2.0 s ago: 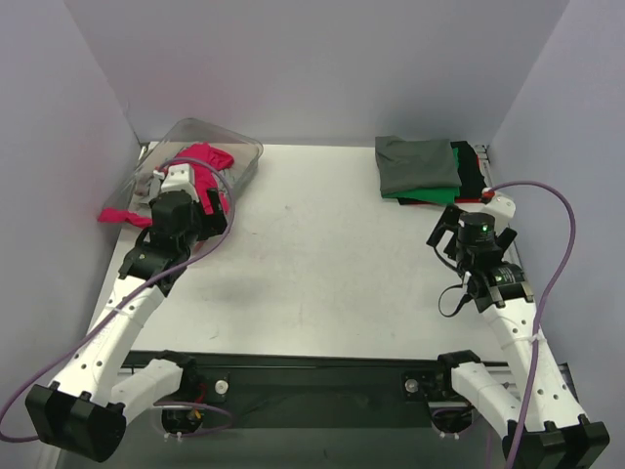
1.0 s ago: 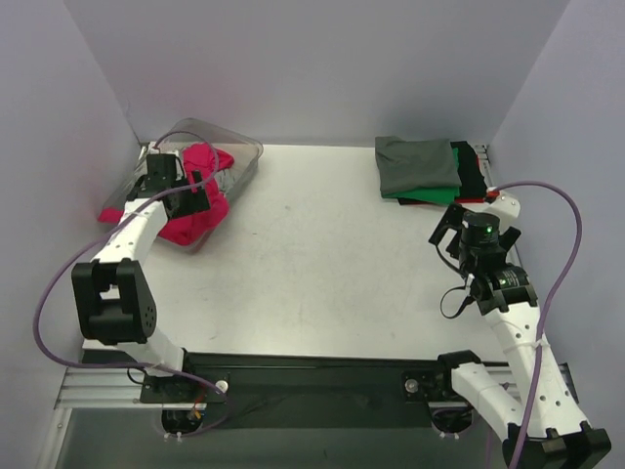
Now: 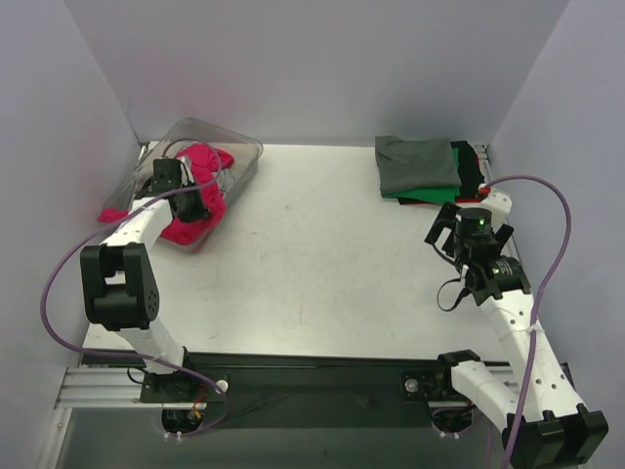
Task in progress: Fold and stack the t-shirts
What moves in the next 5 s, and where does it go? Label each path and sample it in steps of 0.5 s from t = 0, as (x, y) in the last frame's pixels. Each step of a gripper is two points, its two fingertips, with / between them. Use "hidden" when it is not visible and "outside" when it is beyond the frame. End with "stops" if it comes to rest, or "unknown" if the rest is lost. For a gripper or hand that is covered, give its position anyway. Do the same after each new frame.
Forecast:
crimson t-shirt: (185, 195) (184, 180) (211, 151) (302, 214) (317, 268) (320, 280) (320, 281) (323, 282) (341, 271) (358, 271) (374, 271)
robot's left gripper: (208, 215)/(208, 215) (172, 163)/(172, 163) (209, 70)/(209, 70) (264, 100)/(266, 101) (251, 222)/(271, 217) (293, 276)/(312, 280) (297, 297)/(317, 300) (305, 299)/(305, 299) (289, 250)/(289, 250) (277, 212)/(277, 212) (266, 222)/(285, 217)
robot's right gripper: (438, 230)/(478, 246) (435, 229)/(475, 245) (430, 223)/(469, 238) (428, 221)/(466, 236) (392, 248)/(427, 258) (360, 289)/(389, 293) (357, 311)/(377, 313) (364, 317)/(367, 317) (400, 260)/(403, 261) (437, 221)/(441, 222) (443, 214)/(468, 229)

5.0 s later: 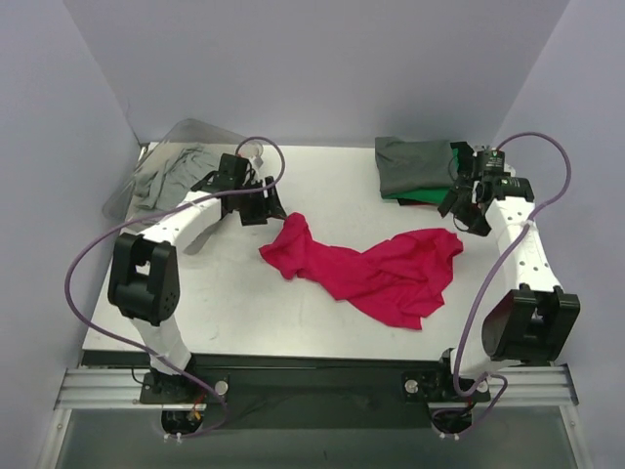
crimson t-shirt: (374, 271) (376, 271) (376, 271) (376, 271) (367, 267) (347, 258) (340, 256) (333, 256) stops
robot's left gripper: (268, 221)/(286, 215) (247, 251)/(262, 251) (252, 249)/(262, 248) (258, 246)/(261, 246) (258, 221)/(258, 221) (227, 193)/(227, 193) (220, 198)/(220, 198) (220, 201)/(220, 201) stops
robot's right gripper: (444, 214)/(468, 229) (420, 225)/(445, 240) (407, 227)/(433, 239) (406, 227)/(432, 240) (389, 264)/(415, 276) (380, 268)/(406, 279) (382, 235)/(406, 245) (368, 290)/(389, 294) (380, 310)/(393, 313) (380, 311)/(387, 313) (386, 300)/(389, 301)

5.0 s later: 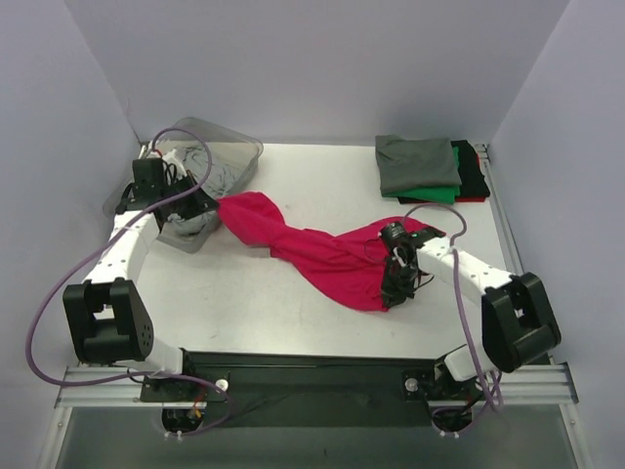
crimson t-shirt: (334, 253) (317, 203) (323, 192) (320, 222) (340, 149) (342, 194) (359, 216) (377, 238) (393, 256) (391, 256) (370, 250)
robot's left gripper: (218, 205)/(218, 205) (199, 130)/(199, 130) (151, 68)/(151, 68) (220, 65)/(220, 65) (225, 58)/(225, 58) (164, 104)/(164, 104) (233, 73)/(233, 73) (294, 185)/(314, 179) (323, 220)/(344, 215) (328, 255)/(350, 250) (296, 243)/(319, 239)
robot's right gripper: (385, 305)/(388, 306) (436, 180)/(440, 182) (483, 159)/(488, 160) (467, 134)/(471, 135) (488, 126)/(492, 128) (541, 150)/(546, 151) (493, 153)/(496, 155) (443, 197)/(470, 217) (419, 213)/(450, 230) (411, 233)/(441, 251) (390, 242)/(421, 258)

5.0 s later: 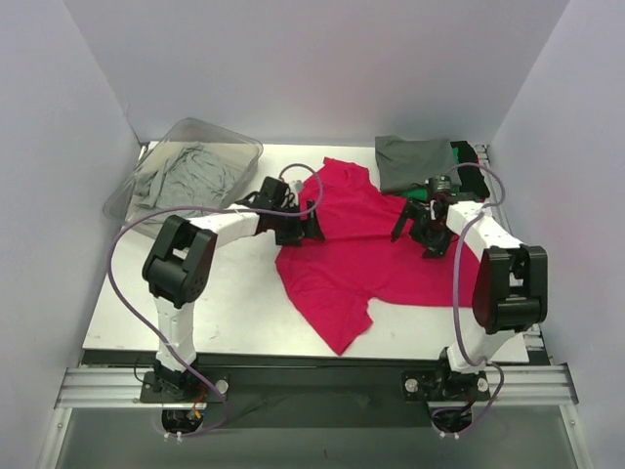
crimson t-shirt: (371, 250) (348, 248) (348, 248) (348, 245) (346, 233) (345, 227) stops
robot's left gripper: (300, 245)/(323, 240) (272, 235)/(295, 232) (271, 240)/(296, 239) (267, 257)/(291, 253) (263, 231)/(287, 228) (264, 220)/(288, 221) (237, 273)/(262, 272) (243, 291)/(263, 287) (248, 294)/(262, 292) (262, 293)/(264, 292) (260, 289)/(260, 289)
robot's right gripper: (393, 240)/(423, 257) (363, 248)/(394, 260) (365, 256)/(397, 269) (365, 263)/(397, 275) (359, 254)/(391, 267) (354, 245)/(385, 257) (354, 244)/(386, 255) (356, 250)/(387, 261) (357, 252)/(388, 263) (357, 253)/(389, 264) (364, 260)/(396, 272)

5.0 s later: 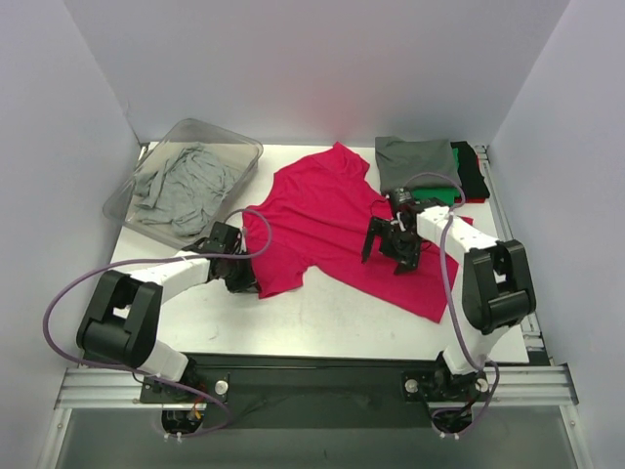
robot's left gripper: (260, 289)/(260, 289) (240, 278)/(240, 278) (237, 277)/(237, 277) (236, 267)/(236, 267) (238, 258)/(238, 258) (241, 249)/(241, 249) stops
robot's right gripper: (364, 261)/(396, 272) (395, 290)/(428, 306) (402, 292)/(436, 309) (394, 268)/(426, 284) (389, 253)/(420, 267) (382, 236)/(412, 250) (407, 277)/(438, 295) (433, 290)/(455, 307) (433, 292)/(448, 304) (434, 294)/(437, 297) (423, 305)/(426, 308)

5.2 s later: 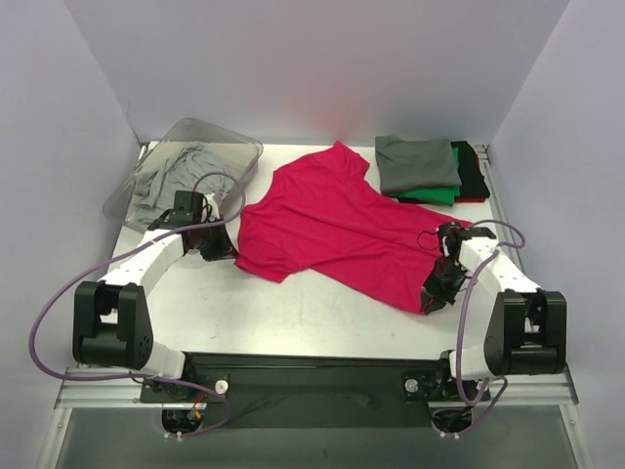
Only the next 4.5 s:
crimson t-shirt: (344, 228) (345, 241) (345, 246) (346, 245) (350, 244) (356, 241) (358, 239) (358, 237) stops
robot's left gripper: (238, 255)/(238, 255) (226, 273)/(226, 273) (221, 281)/(221, 281) (231, 261)/(231, 261) (263, 222)/(263, 222) (286, 199)/(286, 199) (291, 189)/(291, 189) (286, 189)/(286, 189) (285, 182)/(285, 182) (290, 183)/(290, 183)
robot's right gripper: (423, 310)/(427, 313) (433, 329)/(438, 332) (426, 347)/(430, 349) (432, 338)/(437, 340) (433, 322)/(437, 324) (437, 313)/(440, 316) (442, 309)/(445, 312) (448, 304)/(451, 307) (452, 295)/(455, 299) (453, 293)/(455, 296)

